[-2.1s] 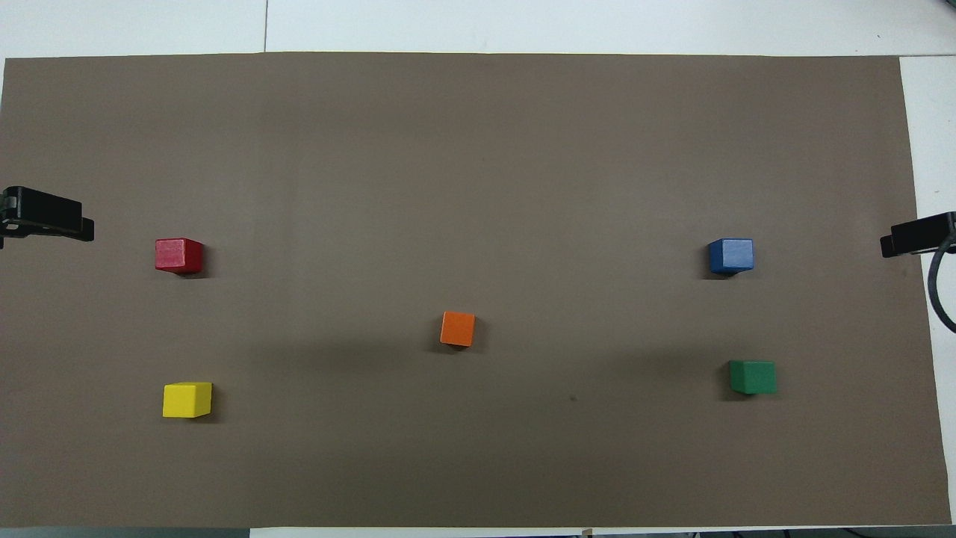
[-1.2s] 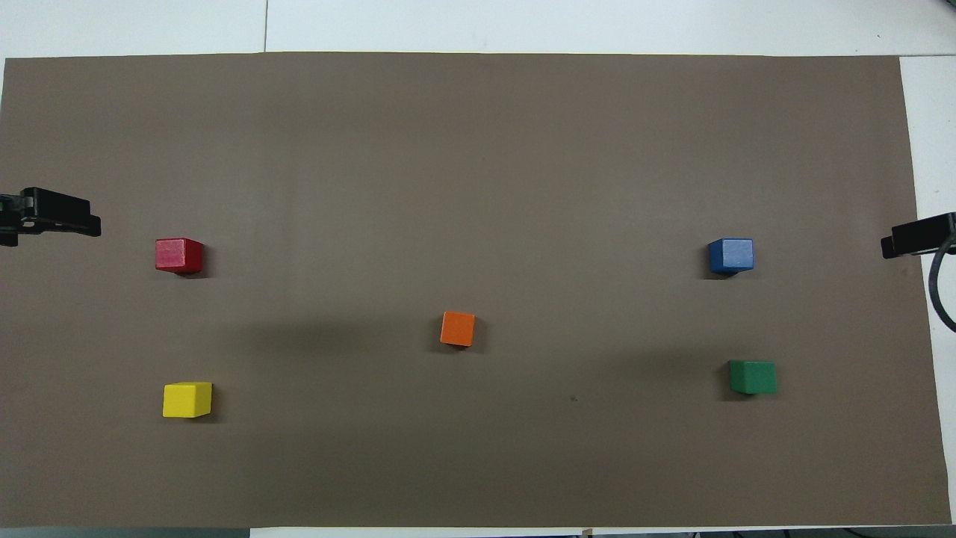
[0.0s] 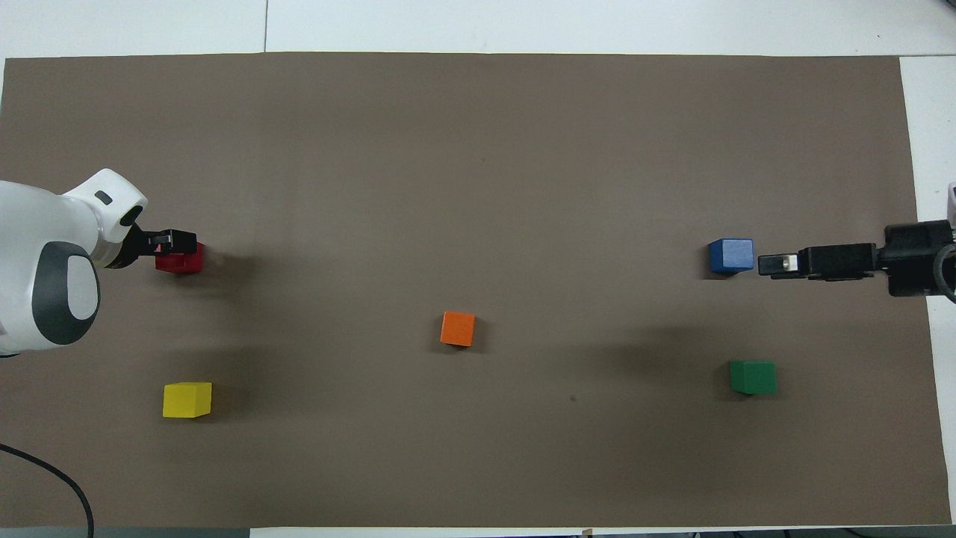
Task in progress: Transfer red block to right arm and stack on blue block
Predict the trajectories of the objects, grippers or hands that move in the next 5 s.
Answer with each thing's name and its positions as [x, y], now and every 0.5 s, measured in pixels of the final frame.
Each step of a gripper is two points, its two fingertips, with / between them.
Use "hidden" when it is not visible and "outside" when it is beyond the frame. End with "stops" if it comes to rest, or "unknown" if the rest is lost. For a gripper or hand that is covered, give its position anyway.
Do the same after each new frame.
red block: [179, 256] [180, 257] [199, 266] [246, 284] [313, 298] [351, 291] [386, 306] [405, 318] stops
robot's left gripper: [189, 245]/[134, 251] [193, 251]/[163, 254] [189, 252]/[156, 266] [265, 259]/[237, 294] [335, 282]/[321, 328] [358, 272]/[355, 321] [403, 292]/[408, 339] [406, 298]/[411, 345] stops
robot's right gripper: [767, 270]/[756, 265] [690, 276]/[713, 276] [614, 308]/[676, 300] [548, 315]/[622, 300] [497, 324]/[568, 299] [456, 331]/[520, 305] [424, 314]/[480, 289] [407, 309]/[462, 288] [386, 313]/[444, 294] [381, 313]/[421, 304] [381, 310]/[415, 303]

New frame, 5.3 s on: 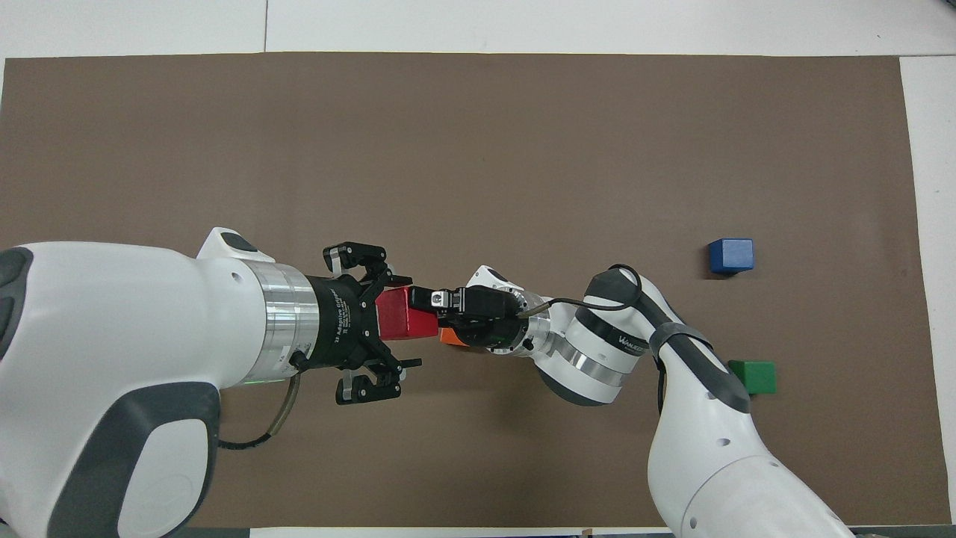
red block: [408, 312] [413, 297] [463, 255] [530, 229] [588, 241] [658, 272] [756, 279] [786, 288] [764, 278] [758, 267] [745, 259]
robot's left gripper: [404, 284]/[412, 356] [314, 243]/[323, 325] [200, 215]/[193, 293] [156, 225]/[104, 276] [116, 215]/[38, 240] [144, 217]/[66, 236] [140, 249]/[60, 268] [136, 255]/[57, 267] [135, 239]/[55, 250] [138, 231]/[56, 240] [159, 240]/[76, 246]
robot's right gripper: [377, 302]/[409, 296] [379, 292]/[414, 285] [434, 241]/[469, 226] [506, 213]/[528, 190] [564, 238]/[562, 222] [646, 261]/[622, 254] [761, 266]/[720, 266] [804, 277]/[758, 279] [771, 269]/[732, 268] [776, 258]/[739, 256] [760, 250]/[726, 248]

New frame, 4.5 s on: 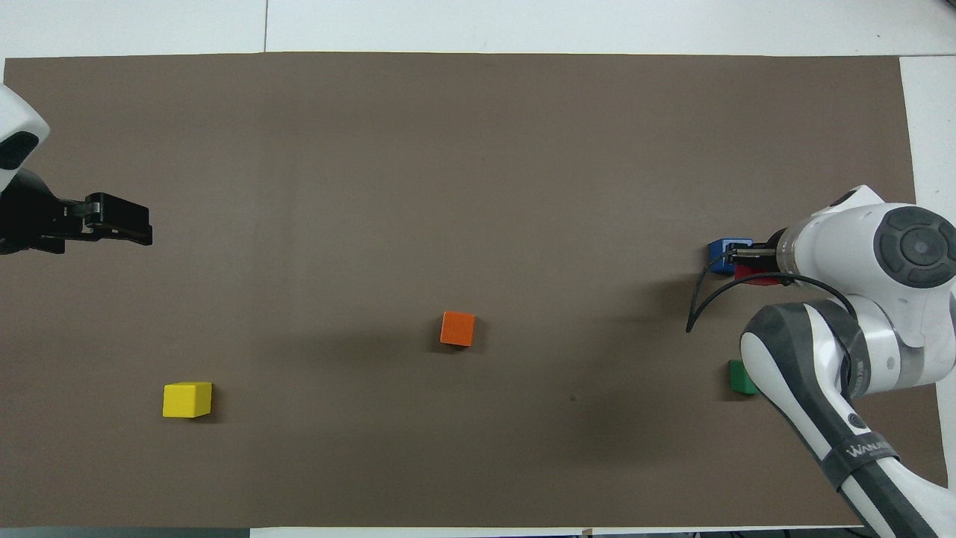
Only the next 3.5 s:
robot's left gripper: [141, 233]/[58, 241] [159, 240]/[77, 246] [147, 236]/[64, 249] [137, 235]/[54, 250] [123, 234]/[41, 251] [127, 235]/[44, 251] [118, 238]/[34, 255] [118, 238]/[34, 256]
robot's right gripper: [774, 258]/[738, 255] [760, 249]/[725, 247] [762, 249]/[727, 247] [768, 248]/[724, 245] [794, 237]/[733, 234] [860, 220]/[787, 224] [942, 267]/[859, 280] outside/[887, 254]

